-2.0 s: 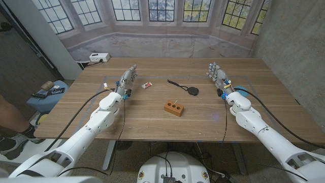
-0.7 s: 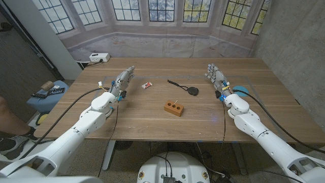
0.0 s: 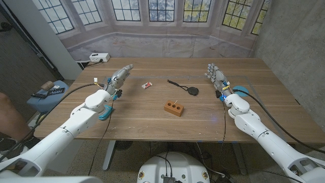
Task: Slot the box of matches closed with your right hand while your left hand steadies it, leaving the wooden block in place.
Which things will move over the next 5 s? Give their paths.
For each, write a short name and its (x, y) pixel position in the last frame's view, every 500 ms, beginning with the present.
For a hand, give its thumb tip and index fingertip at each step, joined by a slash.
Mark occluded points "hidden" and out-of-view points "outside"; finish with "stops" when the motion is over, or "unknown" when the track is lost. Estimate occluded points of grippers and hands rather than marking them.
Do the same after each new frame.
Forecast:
left robot hand: (131, 67)/(133, 65) (131, 67)/(130, 64) (132, 67)/(129, 63) (134, 66)/(129, 61) (135, 66)/(128, 60) (135, 66)/(127, 60) (136, 66)/(127, 59) (138, 68)/(129, 60) (139, 70)/(130, 62) (140, 71)/(131, 64) (143, 73)/(134, 67)
right robot hand: (205, 74)/(212, 64) (204, 73)/(211, 62) (204, 72)/(211, 62) (206, 71)/(214, 61) (208, 71)/(216, 60) (208, 72)/(216, 61) (208, 73)/(217, 61) (209, 73)/(217, 62) stops

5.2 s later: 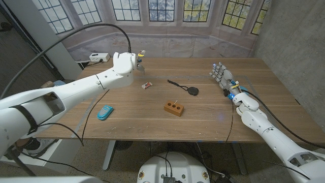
left robot hand: (144, 74)/(135, 68) (146, 78)/(137, 72) (147, 82)/(138, 75) (149, 84)/(140, 78) (149, 86)/(141, 80) (149, 88)/(142, 81) (148, 89)/(142, 82) (148, 89)/(143, 82) (149, 89)/(143, 81) stops

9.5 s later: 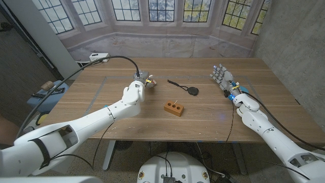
small red and white matchbox: (152, 83) (152, 84) (153, 85) (154, 85) (155, 85) (156, 86) (156, 87) (156, 88) stops
left robot hand: (153, 86)/(148, 76) (153, 87)/(149, 77) (153, 88)/(149, 77) (153, 88)/(149, 77) (154, 88)/(150, 78) (154, 88)/(151, 78) (154, 89)/(151, 79) (154, 90)/(151, 79) (153, 90)/(152, 78) (154, 90)/(153, 77) (154, 91)/(155, 77)
right robot hand: (210, 75)/(220, 64) (209, 76)/(218, 64) (209, 76)/(216, 65) (207, 76)/(212, 65) (205, 75)/(205, 66) (203, 75)/(201, 67) (200, 74)/(198, 68) (197, 73)/(194, 69) (193, 74)/(192, 71) (189, 77)/(190, 73) (188, 81)/(189, 76)

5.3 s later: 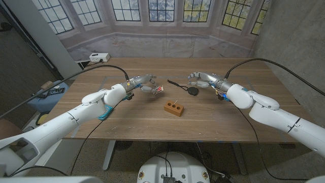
right robot hand: (188, 83)/(188, 77) (186, 86)/(186, 79) (183, 88)/(183, 81) (181, 89)/(180, 82) (179, 91)/(178, 83) (178, 93)/(177, 85) (177, 94)/(176, 86) (175, 95)/(174, 88) (174, 96)/(173, 89) (175, 97)/(173, 90) (176, 98)/(174, 92)

